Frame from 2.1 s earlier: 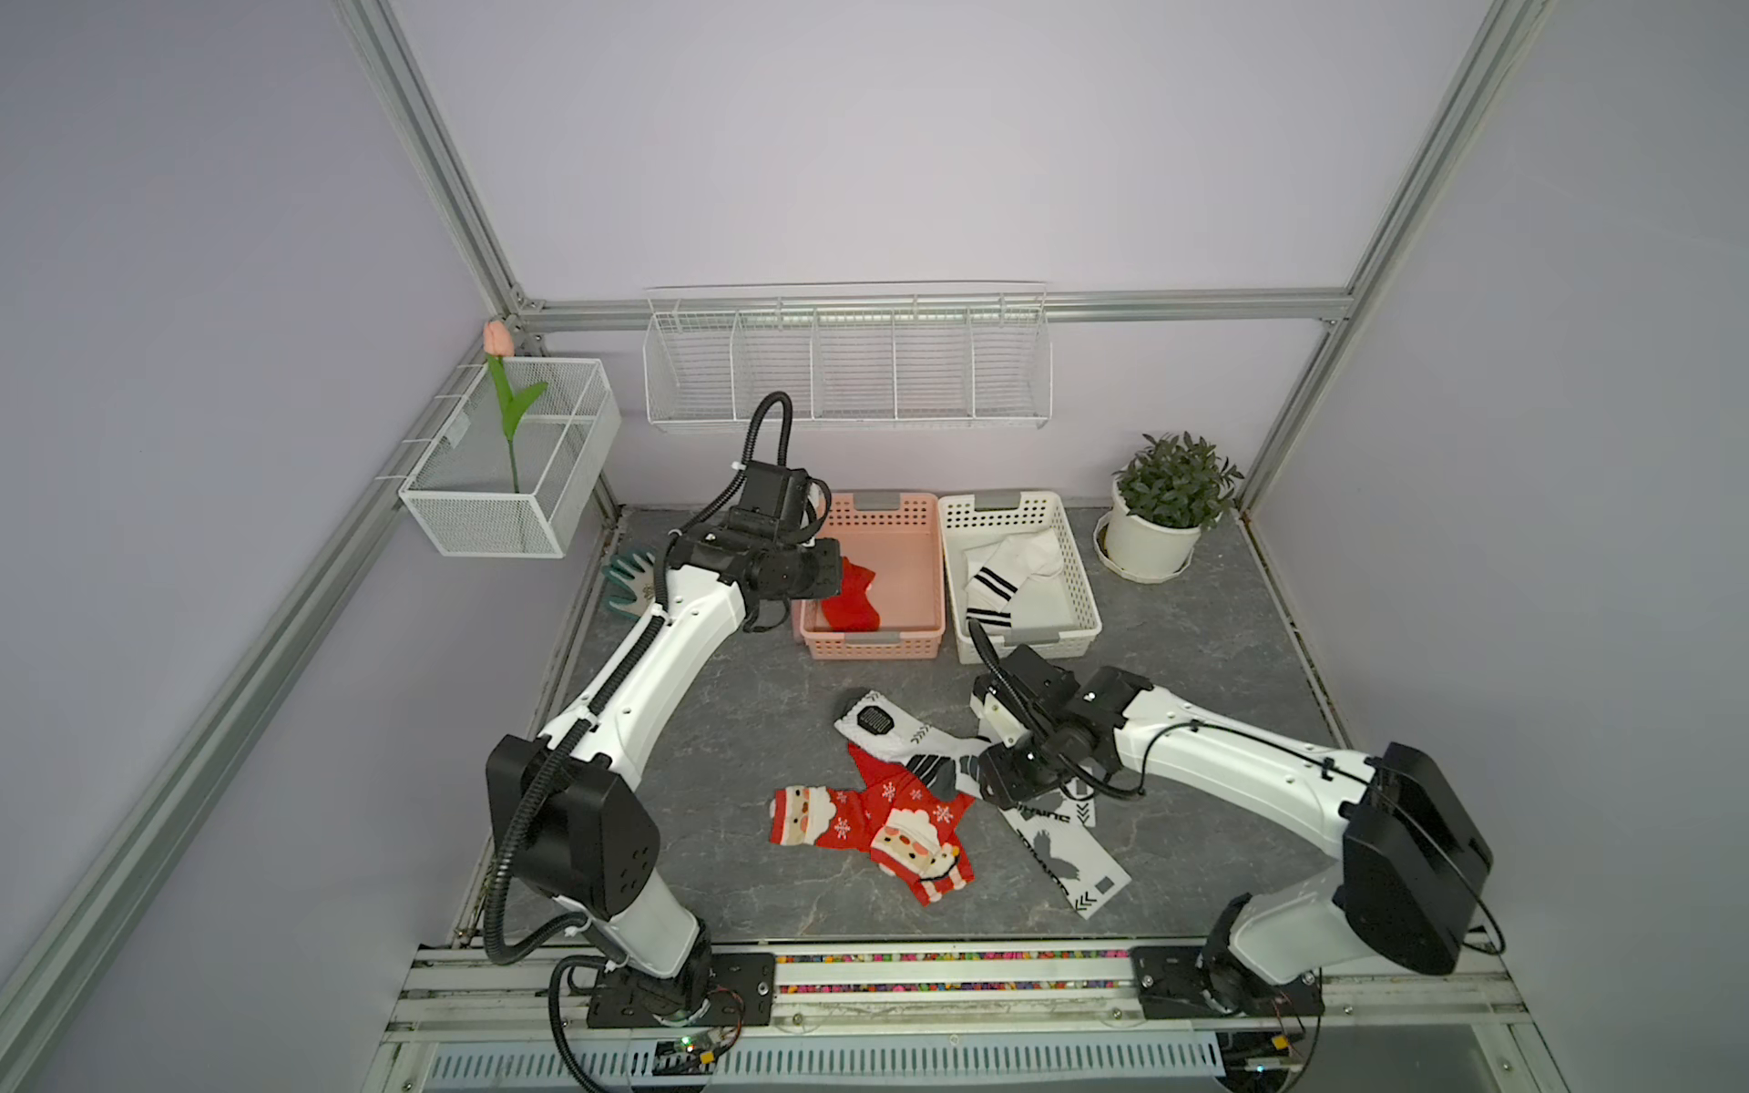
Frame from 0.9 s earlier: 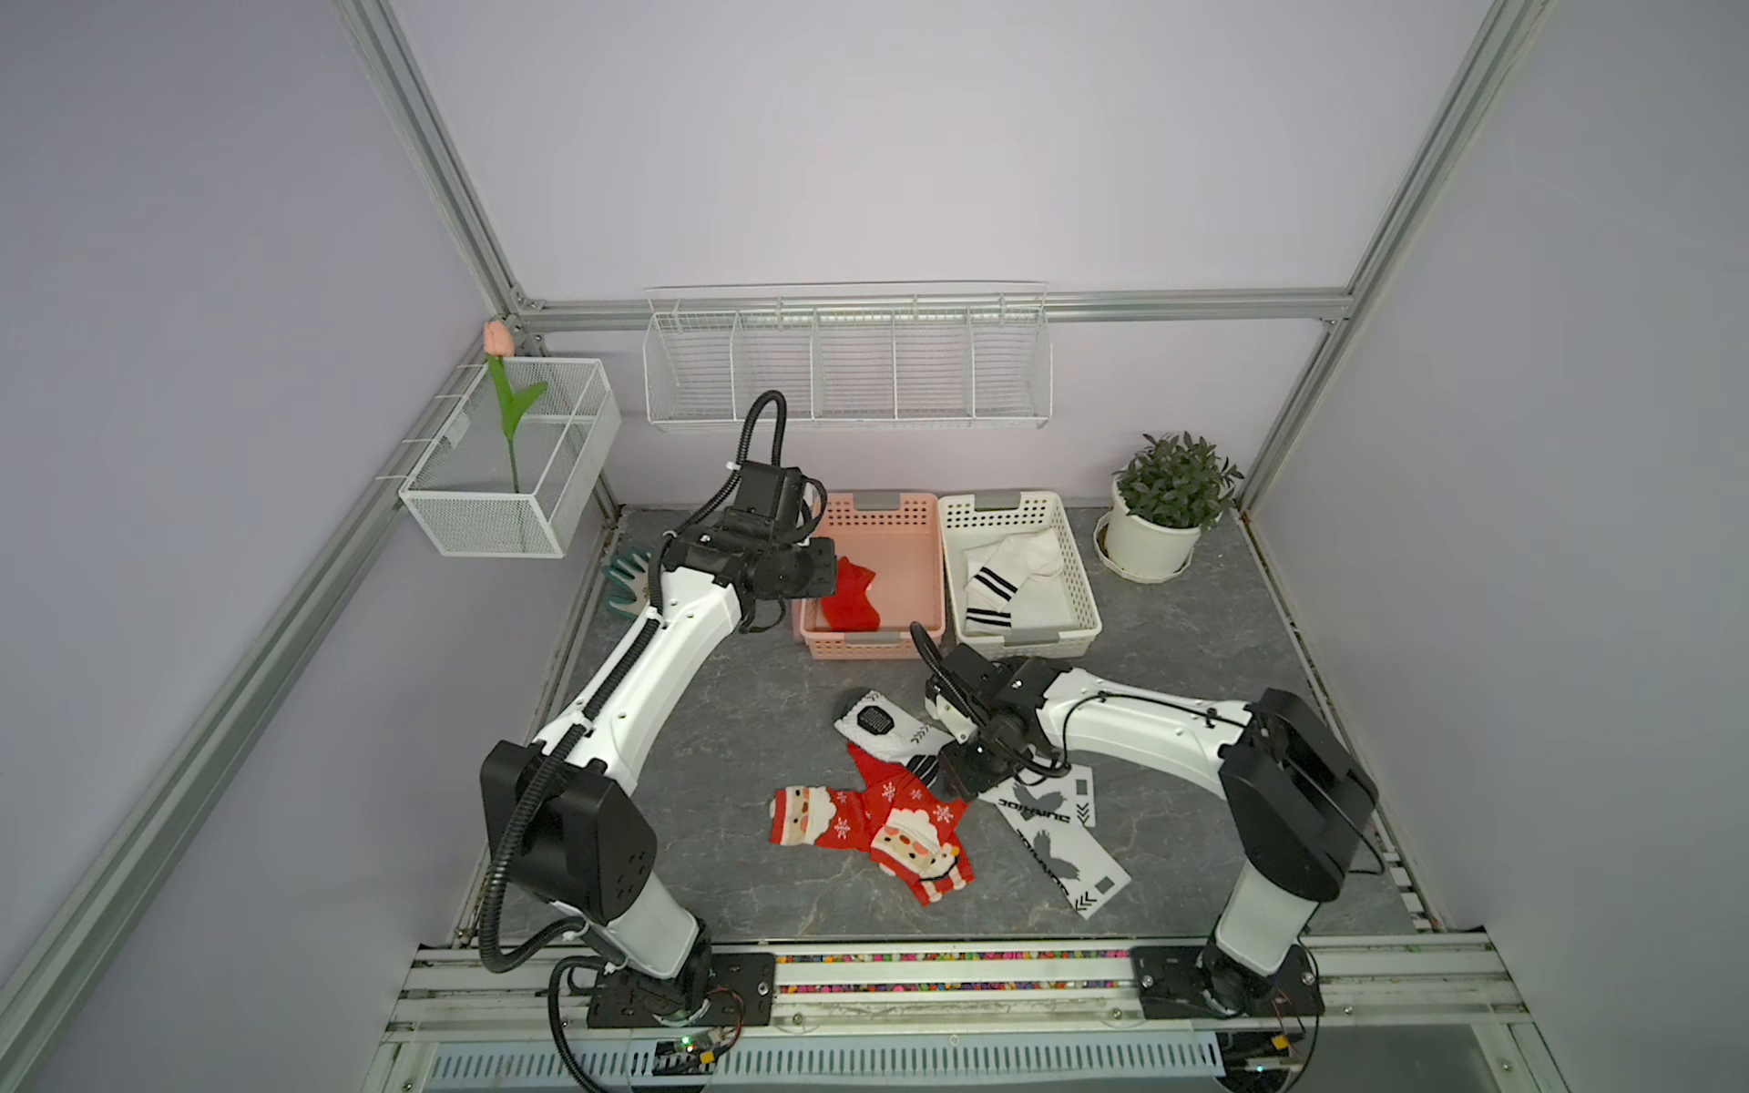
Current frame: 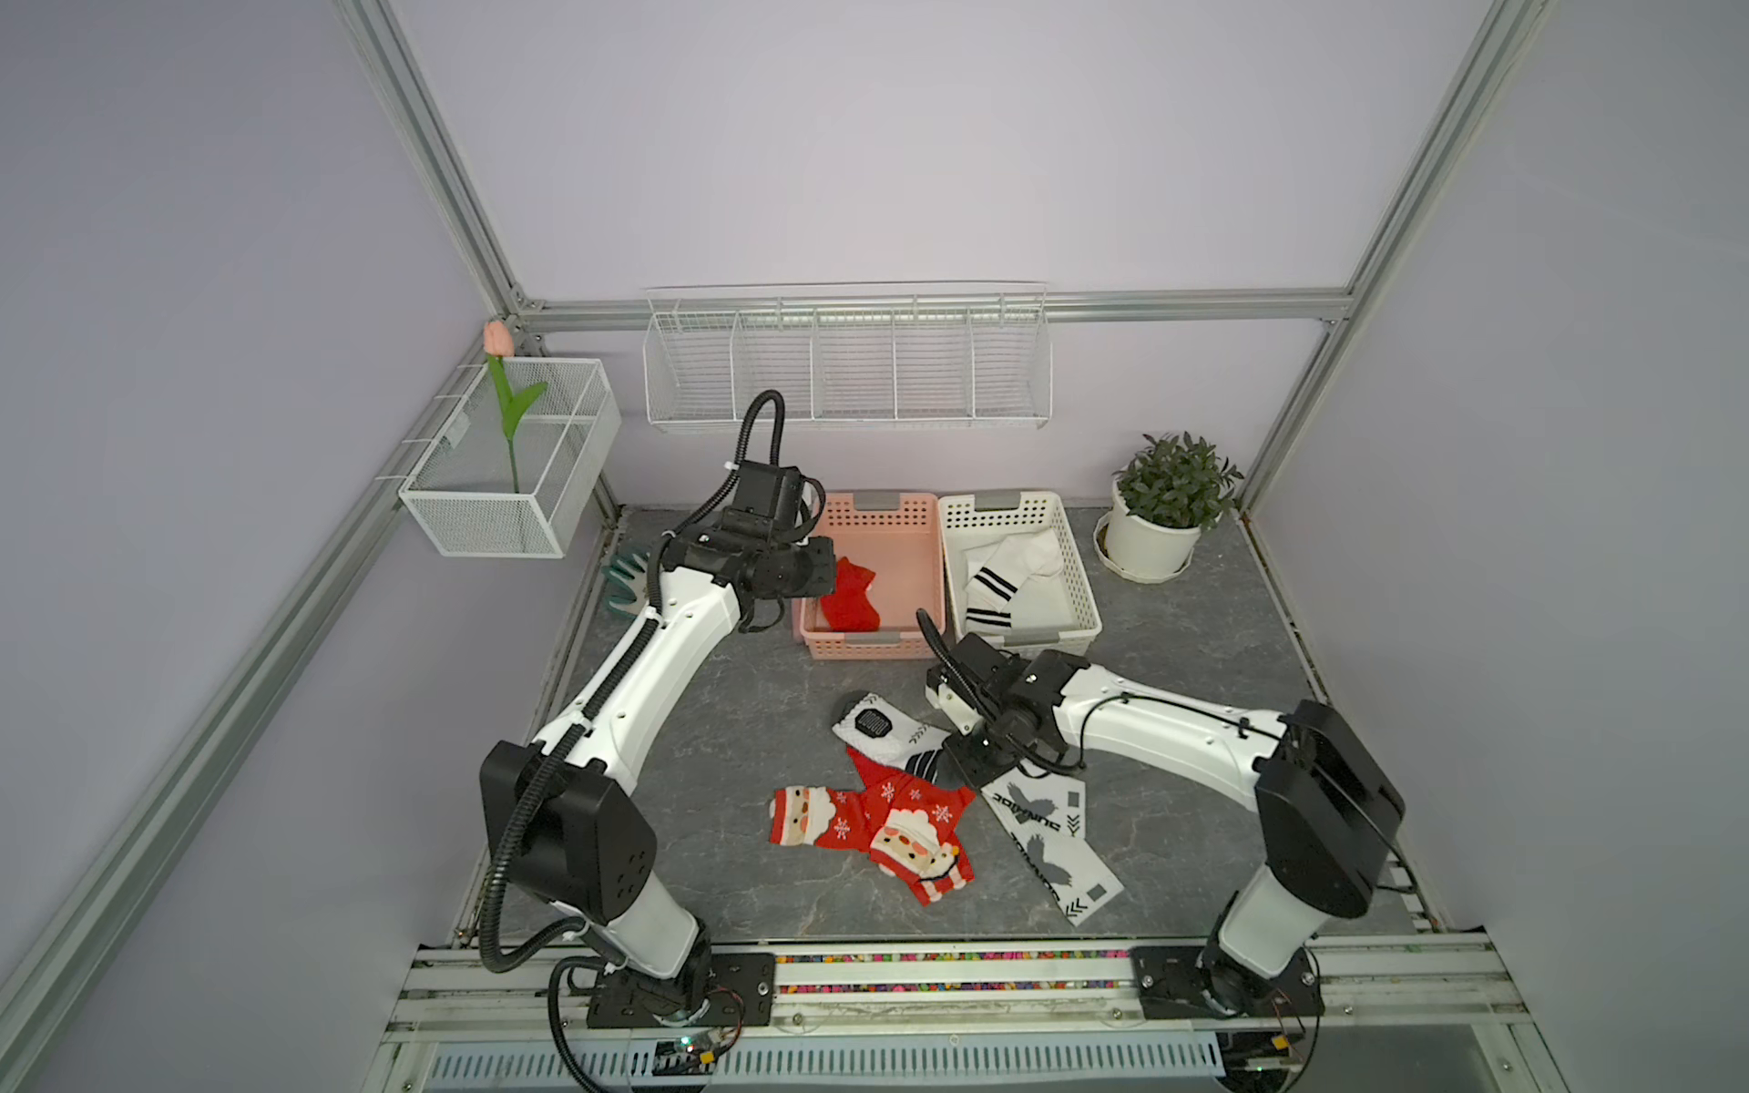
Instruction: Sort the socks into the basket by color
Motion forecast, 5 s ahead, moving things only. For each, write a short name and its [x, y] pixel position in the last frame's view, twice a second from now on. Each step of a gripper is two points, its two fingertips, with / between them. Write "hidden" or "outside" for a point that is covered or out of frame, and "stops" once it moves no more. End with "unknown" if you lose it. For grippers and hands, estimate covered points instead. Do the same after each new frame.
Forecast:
white patterned sock: [959, 762] [968, 753] [982, 742] [997, 731] [1010, 717] [1021, 694] [1031, 643] [1042, 578] [1023, 563] stops
robot's right gripper: [960, 773]/[969, 768] [966, 750]/[975, 743] [983, 726]/[992, 720] [993, 705]/[1003, 700] [994, 683]/[1004, 677] [999, 656]/[1009, 651] [1014, 604]/[1023, 600] [1020, 531]/[1029, 527] [1013, 509]/[1023, 506] [1013, 554]/[1022, 552] [1020, 563]/[1032, 560]

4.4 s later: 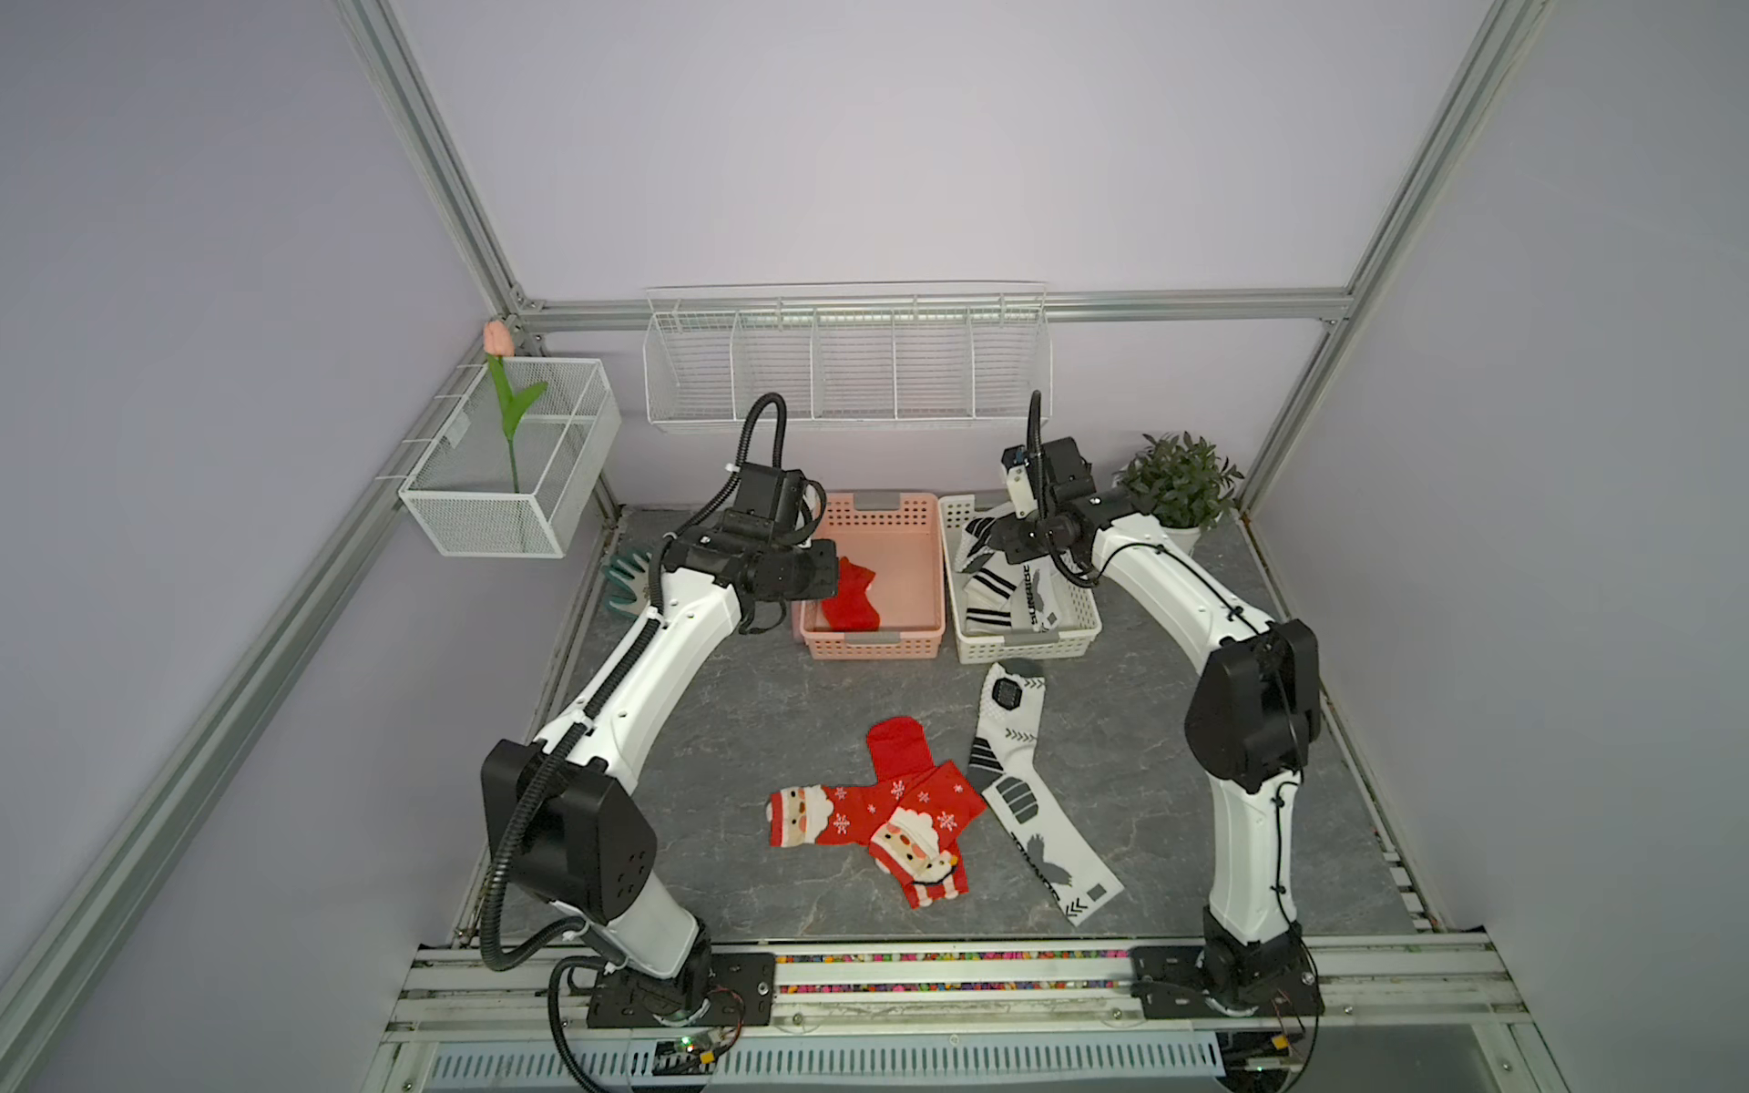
robot's right gripper: [1011, 536]/[1020, 534] [1021, 565]/[1032, 562] [1015, 574]/[1036, 571] [1031, 567]/[1059, 563] [997, 560]/[1032, 554] [986, 567]/[1029, 554] [1008, 565]/[1023, 561] [1015, 556]/[1024, 556] [990, 549]/[1020, 550] [1001, 557]/[1035, 560] [1003, 564]/[1019, 565]

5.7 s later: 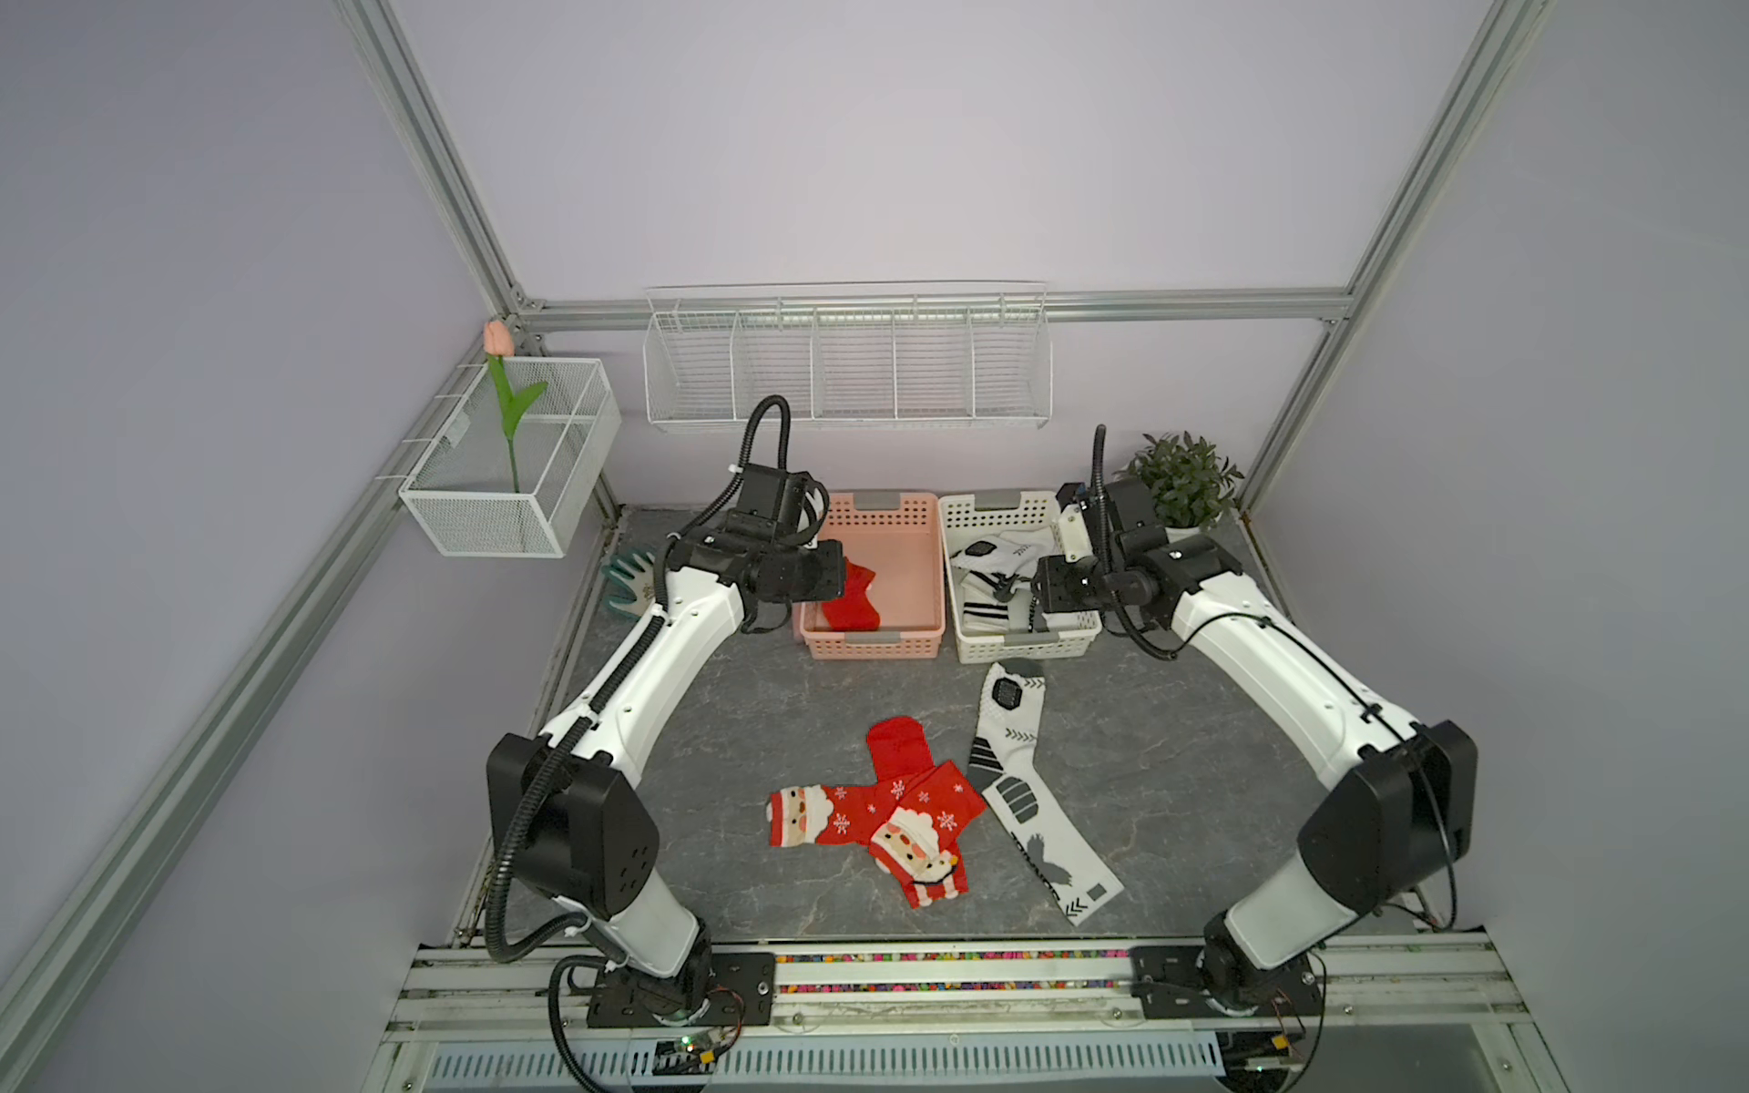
robot's right gripper: [1033, 587]/[1061, 584] [1062, 676]/[1097, 669] [1072, 747]/[1108, 739] [1047, 781]/[1085, 774] [1014, 784]/[1052, 777] [1006, 789]/[1043, 780] [1001, 783]/[1038, 775] [1004, 781]/[1030, 776] [1011, 781]/[1024, 777] [1020, 783]/[1033, 779] [1026, 758]/[1039, 753]

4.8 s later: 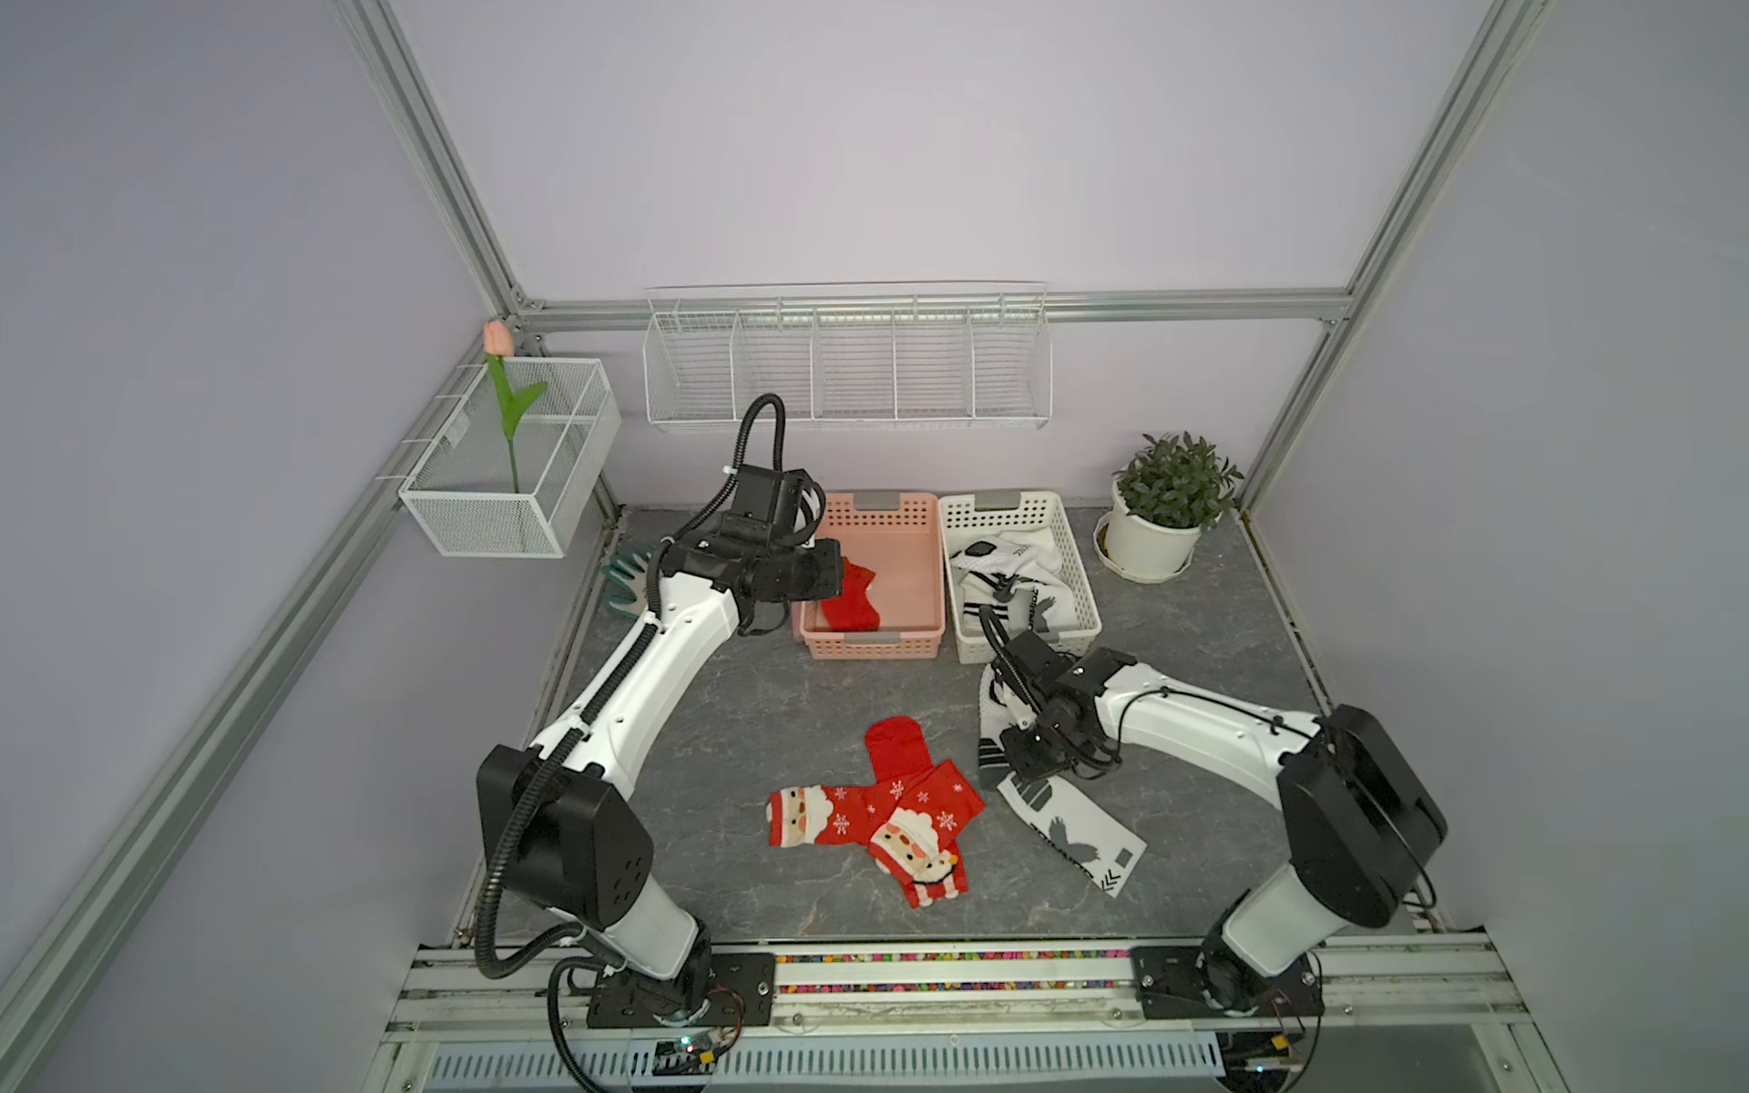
white patterned sock: [1047, 784] [1056, 766] [1075, 738] [1073, 684] [1060, 641] [1047, 614] [1032, 597] stops
robot's right gripper: [1023, 770]/[1035, 765] [1034, 741]/[1048, 735] [1049, 697]/[1064, 691] [1048, 637]/[1063, 630] [1036, 586]/[1051, 581] [1020, 558]/[1033, 553] [1003, 550]/[1015, 545] [994, 549]/[1007, 543] [1013, 607]/[1033, 599] [1006, 610]/[1041, 594] [1011, 624]/[1031, 615]

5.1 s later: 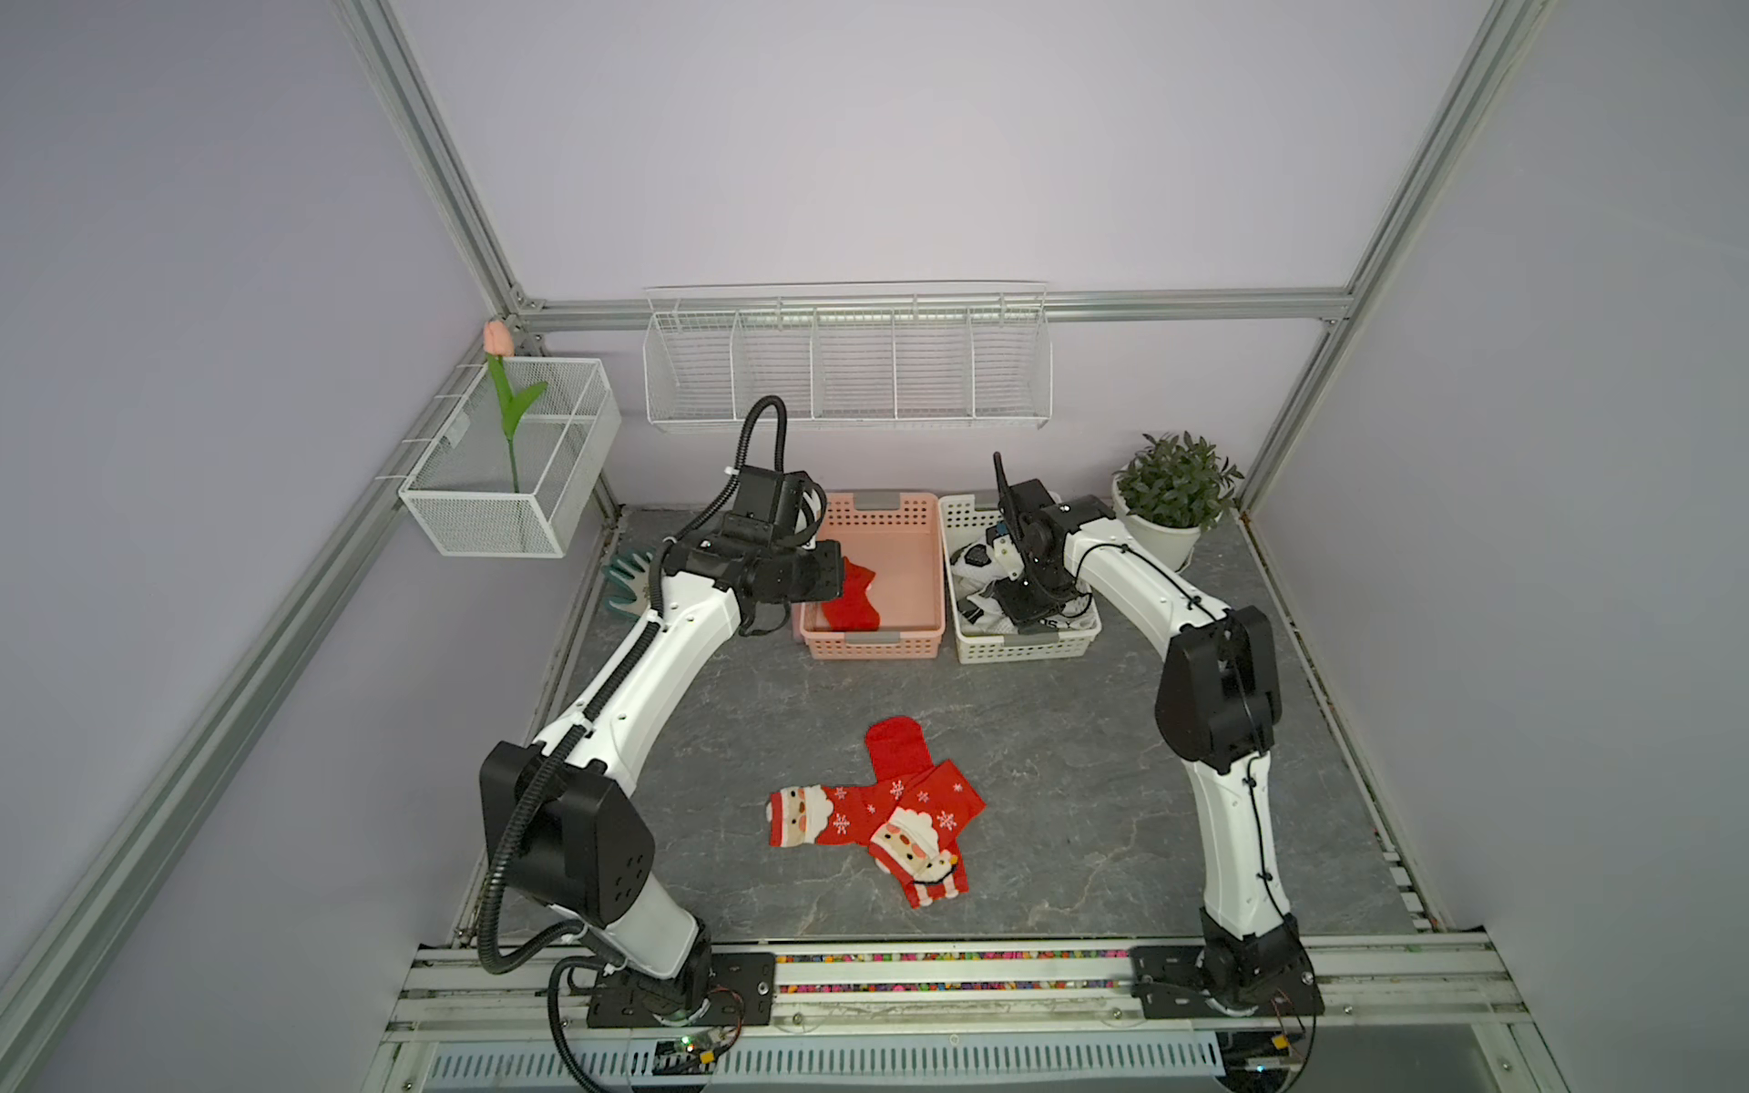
robot's left gripper: [831, 576]/[840, 575] [828, 575]/[837, 574] [827, 575]/[836, 574] [826, 574]/[835, 573] [825, 574]/[834, 573] [818, 586]/[838, 584] [835, 683]/[867, 686] [858, 744]/[893, 752] [874, 782]/[909, 788] [885, 798]/[916, 804] [898, 803]/[926, 809]
robot's right gripper: [1016, 622]/[1030, 616] [1020, 600]/[1029, 597] [1012, 597]/[1031, 592] [996, 597]/[1018, 593] [998, 613]/[1017, 609] [1037, 602]/[1063, 597] [1052, 633]/[1080, 628] [1056, 645]/[1084, 640] stops

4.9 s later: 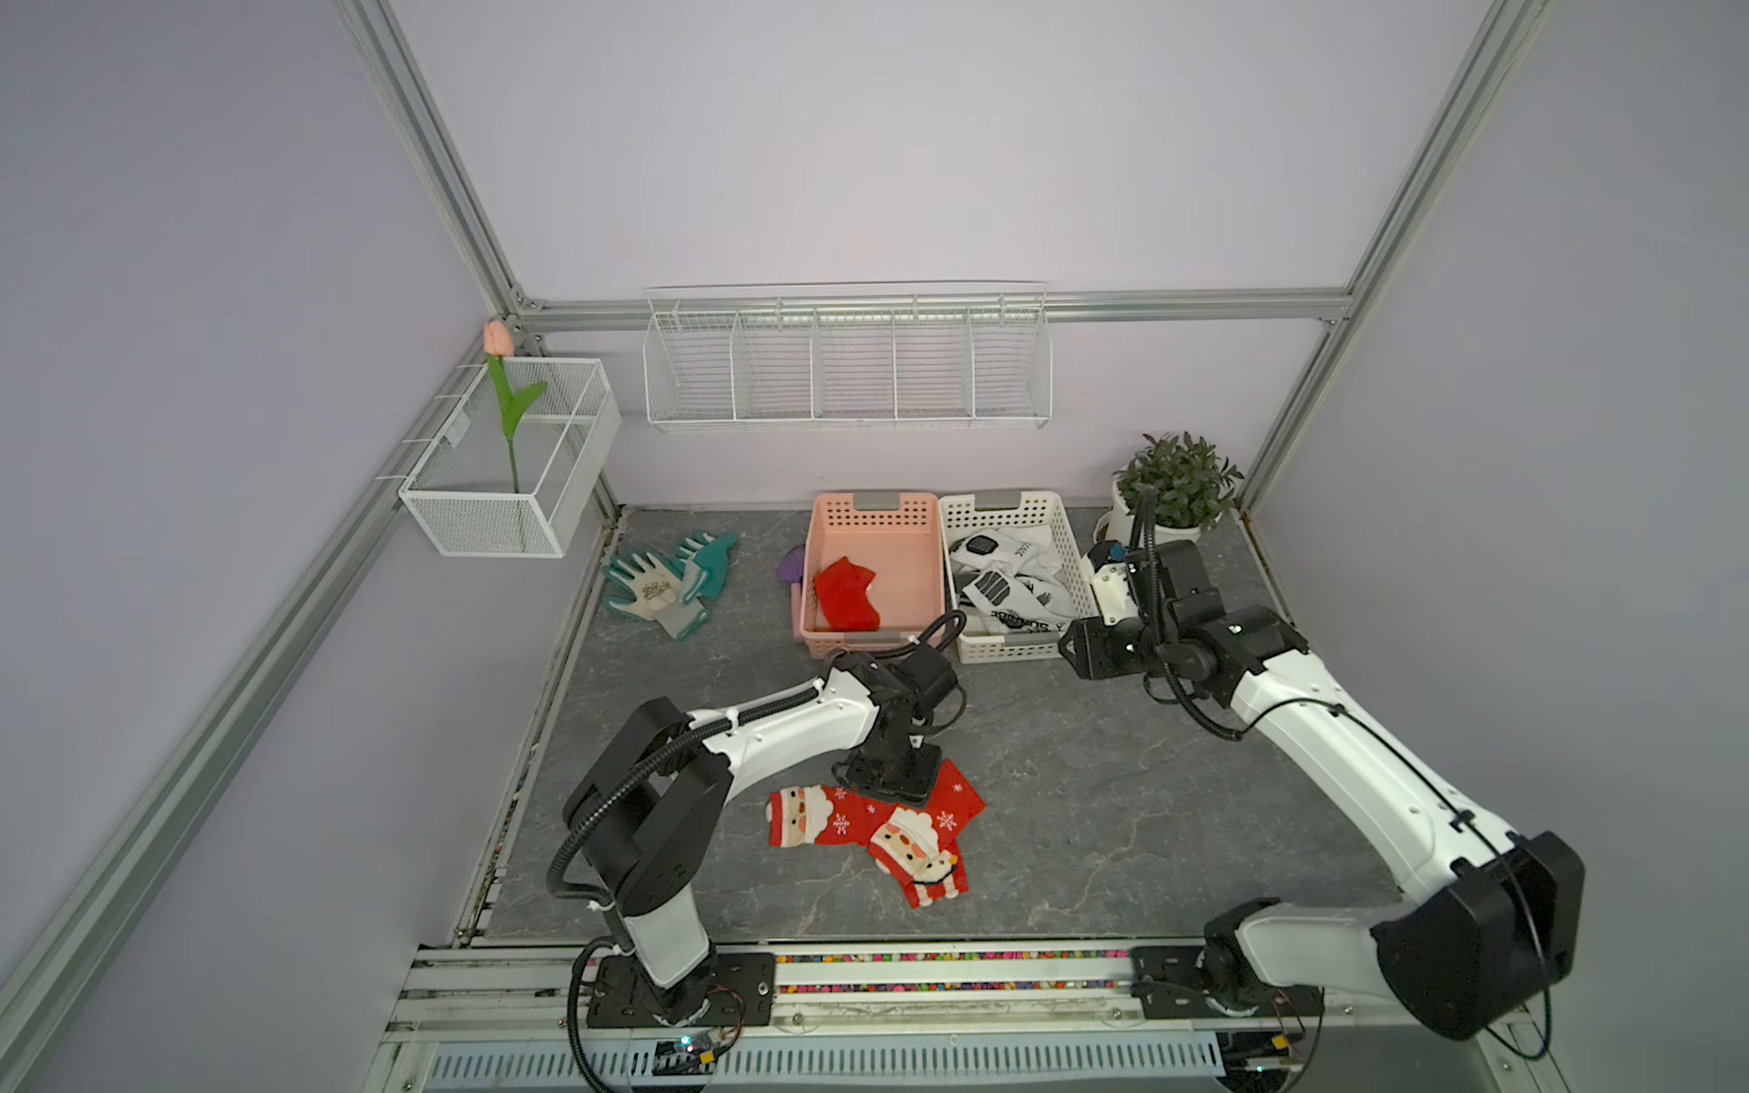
red Santa sock: [924, 820] [924, 820] [924, 820] [928, 820] [931, 816] [932, 782] [931, 704] [913, 624] [888, 585] [887, 571] [895, 571]
robot's left gripper: [895, 800]/[925, 806] [902, 803]/[930, 809] [899, 803]/[929, 809] [904, 807]/[932, 814] [917, 810]/[920, 811] [932, 760]/[934, 760] [931, 695]/[934, 695] [917, 600]/[919, 600] [884, 567]/[886, 567] [882, 552]/[884, 552] [893, 555]/[895, 554]

